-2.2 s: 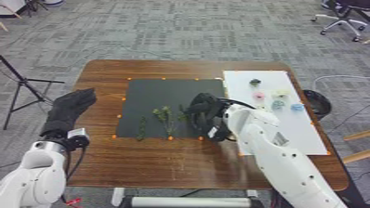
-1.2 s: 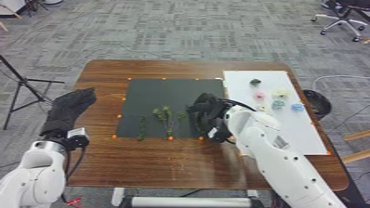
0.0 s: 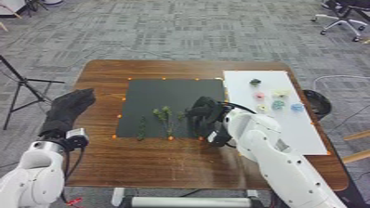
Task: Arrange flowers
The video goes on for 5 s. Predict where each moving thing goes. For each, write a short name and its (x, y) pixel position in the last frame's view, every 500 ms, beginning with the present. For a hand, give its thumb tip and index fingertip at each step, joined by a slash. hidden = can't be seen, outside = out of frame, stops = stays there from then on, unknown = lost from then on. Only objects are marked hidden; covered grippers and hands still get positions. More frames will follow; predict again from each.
right hand: (186, 115)/(191, 118) (186, 115)/(191, 118) (214, 94)/(222, 83) (243, 72)/(253, 48) (249, 86)/(259, 68) (254, 101)/(265, 89) (258, 109)/(268, 101) (260, 109)/(267, 102) (261, 109)/(266, 103) (258, 109)/(263, 103) (256, 109)/(259, 103)

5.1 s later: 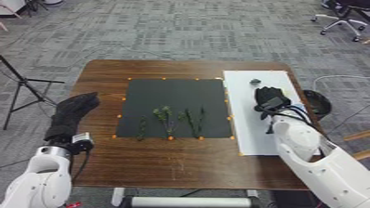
white flower: (260, 105) (224, 98) (165, 94) (142, 120) (134, 131) (138, 121) (126, 120) (123, 125) (125, 126) (132, 124) (132, 117)
left hand: (98, 102)/(97, 93) (58, 94)/(52, 85) (56, 90)/(49, 81) (72, 90)/(67, 81) (79, 84)/(74, 75) (79, 84)/(74, 74) (77, 83)/(72, 74) (78, 79)/(73, 70) (79, 76)/(74, 66) stops
right hand: (256, 109)/(258, 103) (220, 98)/(222, 94) (163, 95)/(162, 89) (143, 123)/(139, 116) (136, 135)/(130, 128) (138, 123)/(133, 117) (124, 122)/(119, 114) (118, 126)/(114, 118) (123, 128)/(119, 120) (128, 124)/(122, 117) (129, 118)/(124, 111)

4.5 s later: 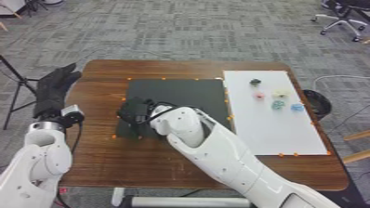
white flower: (132, 124) (132, 117) (131, 114) (128, 125) (132, 129) (139, 127) (139, 114) (131, 115) (134, 119) (135, 122) (133, 127)
short green leafy stem: (136, 132) (136, 132) (136, 132) (136, 132) (138, 132) (141, 128) stops
right hand: (128, 124)/(122, 117) (129, 118)/(124, 111) (128, 116)/(125, 109) (124, 127)/(120, 119) (128, 132)/(124, 123) (138, 131)/(134, 122) (138, 116)/(132, 110) (128, 116)/(123, 109) (131, 121)/(126, 113) (131, 125)/(127, 115) (125, 116)/(125, 103)

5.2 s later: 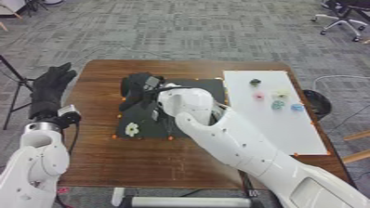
pale teal flower: (278, 105) (278, 105) (278, 105) (278, 105) (278, 105) (278, 106) (277, 107) (257, 94) (205, 80) (157, 99) (140, 104)
left hand: (75, 73)/(69, 64) (76, 73)/(70, 64) (77, 73)/(72, 64) (76, 73)/(71, 64) (71, 74)/(66, 65) (77, 88)/(72, 79) (74, 88)/(68, 80) (69, 95)/(64, 87) (68, 96)/(64, 87) (70, 92)/(65, 84) (71, 87)/(67, 78)
right hand: (121, 109)/(124, 95) (129, 83)/(128, 61) (249, 60)/(249, 42) (261, 86)/(261, 74) (268, 106)/(268, 96) (271, 109)/(271, 100) (273, 112)/(272, 105) (253, 97)/(254, 90) (200, 81)/(199, 74) (155, 99)/(151, 93) (139, 105)/(133, 98)

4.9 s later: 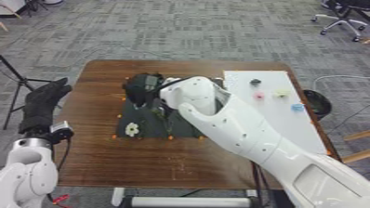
pale teal flower: (140, 105) (142, 99) (145, 94) (140, 103) (144, 105) stops
left hand: (71, 88)/(66, 79) (73, 85)/(69, 76) (76, 81)/(72, 72) (79, 79)/(75, 69) (83, 79)/(79, 69) (83, 77)/(79, 69) (83, 78)/(79, 69) (80, 79)/(76, 70) (71, 86)/(66, 77) (74, 96)/(69, 87) (76, 95)/(71, 87)
right hand: (139, 106)/(133, 99) (141, 101)/(135, 94) (143, 96)/(138, 90) (138, 105)/(134, 98) (142, 106)/(137, 99) (144, 106)/(140, 99) (147, 97)/(141, 86) (147, 60)/(142, 45) (251, 42)/(251, 18) (308, 75)/(312, 60) (303, 99)/(306, 88)

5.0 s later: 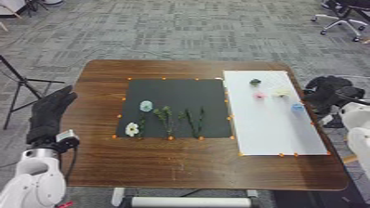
blue flower: (297, 107) (297, 107) hidden hidden hidden hidden hidden hidden hidden hidden (157, 109)
left hand: (76, 95)/(71, 87) (77, 94)/(73, 85) (77, 94)/(72, 85) (68, 97)/(62, 88) (77, 90)/(73, 81) (78, 86)/(74, 78) (78, 84)/(74, 76) (76, 86)/(72, 77) (73, 90)/(69, 81) (72, 93)/(67, 84) (74, 93)/(69, 85)
right hand: (303, 99)/(306, 88) (296, 111)/(300, 101) (292, 112)/(295, 105) (283, 65)/(286, 58) (203, 66)/(200, 60) (165, 102)/(160, 95) (150, 115)/(145, 109) (152, 113)/(147, 106) (155, 110)/(151, 103) (155, 107)/(152, 98) (171, 80)/(169, 66)

